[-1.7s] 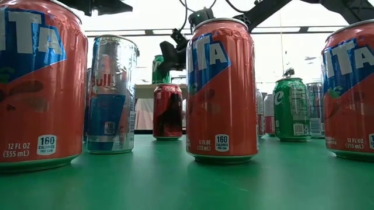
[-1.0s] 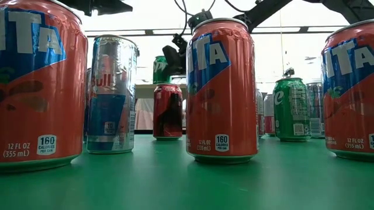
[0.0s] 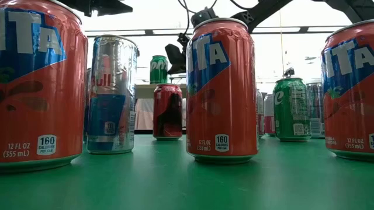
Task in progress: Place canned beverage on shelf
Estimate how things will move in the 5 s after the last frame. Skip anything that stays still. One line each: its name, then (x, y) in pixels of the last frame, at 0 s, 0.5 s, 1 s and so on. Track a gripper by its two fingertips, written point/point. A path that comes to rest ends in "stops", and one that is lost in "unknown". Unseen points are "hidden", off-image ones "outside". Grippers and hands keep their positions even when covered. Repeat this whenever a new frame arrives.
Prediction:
robot's left gripper: (132, 10)/(132, 10) (132, 9)/(132, 9) (132, 9)/(132, 9) (132, 9)/(132, 9) (132, 9)/(132, 9) (132, 9)/(132, 9) (132, 9)/(132, 9) (132, 9)/(132, 9) (132, 9)/(132, 9) (133, 6)/(133, 6) (139, 4)/(139, 3)
robot's right gripper: (168, 73)/(168, 73) (159, 73)/(159, 73) (158, 73)/(158, 73) (159, 72)/(159, 72) (160, 73)/(160, 73) (161, 73)/(161, 73) (159, 70)/(159, 70) (161, 69)/(161, 69) (161, 66)/(161, 66) (183, 28)/(183, 28) outside

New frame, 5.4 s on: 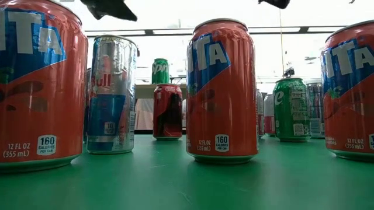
silver-blue Red Bull can: (97, 106) (97, 106) (97, 106) (97, 106) (97, 106) (97, 106) (97, 106) (98, 101) (105, 80) (112, 58) (120, 46)
robot's left gripper: (135, 20)/(135, 20) (128, 24)/(128, 24) (116, 29)/(116, 28) (87, 49)/(88, 46) (95, 68)/(103, 60) (101, 70)/(110, 66) (98, 77)/(108, 74) (98, 86)/(109, 86) (99, 86)/(108, 86) (103, 57)/(110, 56) (125, 30)/(131, 27)
robot's right gripper: (262, 0)/(262, 0) (251, 23)/(251, 23) (228, 19)/(228, 19) (228, 19)/(228, 19) (228, 19)/(228, 19) (228, 19)/(228, 19) (228, 19)/(228, 19) (228, 19)/(228, 19) (228, 20)/(228, 20) (228, 21)/(228, 21) (230, 23)/(230, 23)

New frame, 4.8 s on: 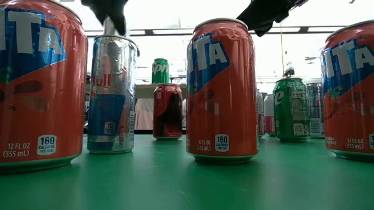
silver-blue Red Bull can: (116, 46) (127, 48) (130, 55) (131, 58) (132, 62) stops
robot's left gripper: (115, 38)/(121, 35) (126, 37)/(133, 36) (129, 46)/(136, 44) (129, 49)/(137, 48) (131, 52)/(138, 51) (130, 55)/(137, 55) (130, 55)/(139, 55) (129, 55)/(139, 55) (127, 51)/(138, 50) (122, 27)/(130, 23) (130, 8)/(133, 1)
robot's right gripper: (231, 28)/(231, 28) (230, 19)/(230, 19) (230, 19)/(230, 19) (230, 19)/(230, 19) (230, 20)/(230, 20) (230, 20)/(230, 20) (230, 20)/(230, 20) (230, 21)/(230, 21) (230, 21)/(230, 21) (228, 16)/(228, 16) (219, 26)/(219, 26)

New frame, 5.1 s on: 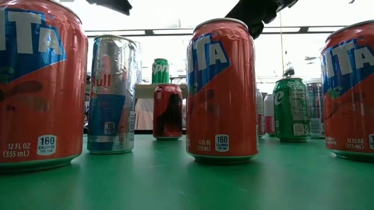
robot's left gripper: (130, 16)/(131, 11) (135, 57)/(136, 57) (137, 65)/(137, 65) (136, 68)/(136, 68) (137, 66)/(137, 66) (140, 67)/(140, 67) (136, 56)/(136, 56) (135, 47)/(135, 47) (128, 15)/(128, 15) (115, 5)/(115, 5) outside
robot's right gripper: (218, 30)/(218, 30) (216, 30)/(216, 30) (215, 33)/(215, 33) (214, 37)/(214, 37) (214, 37)/(214, 37) (213, 38)/(213, 38) (213, 38)/(213, 38) (210, 41)/(210, 41) (168, 27)/(168, 27) (146, 33)/(146, 33) (136, 45)/(136, 45)

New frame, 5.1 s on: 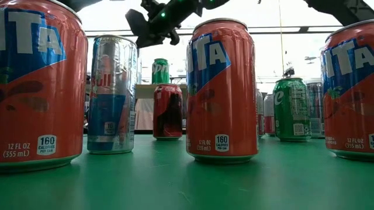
robot's left gripper: outside outside outside outside (107, 3)/(107, 3) (122, 19)/(122, 19) (125, 24)/(125, 24) (118, 34)/(118, 34) (113, 47)/(113, 47) (126, 52)/(126, 52) (132, 60)/(132, 60)
robot's right gripper: (136, 47)/(136, 47) (138, 55)/(138, 55) (139, 57)/(139, 57) (133, 54)/(133, 54) (136, 56)/(136, 56) (149, 30)/(149, 30) (174, 35)/(174, 35) (188, 42)/(188, 42) (188, 46)/(188, 46) stops

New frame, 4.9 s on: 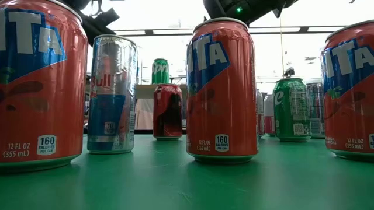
robot's left gripper: (132, 59)/(132, 59) (136, 64)/(136, 64) (137, 71)/(137, 71) (135, 72)/(135, 72) (132, 68)/(132, 68) (133, 69)/(133, 69) (133, 70)/(133, 70) (131, 74)/(131, 74) (131, 73)/(131, 73) (133, 69)/(133, 69) (134, 67)/(134, 67)
robot's right gripper: (188, 46)/(188, 46) (190, 50)/(190, 50) (190, 51)/(190, 51) (190, 52)/(190, 52) (191, 52)/(191, 52) (192, 55)/(192, 55) stops

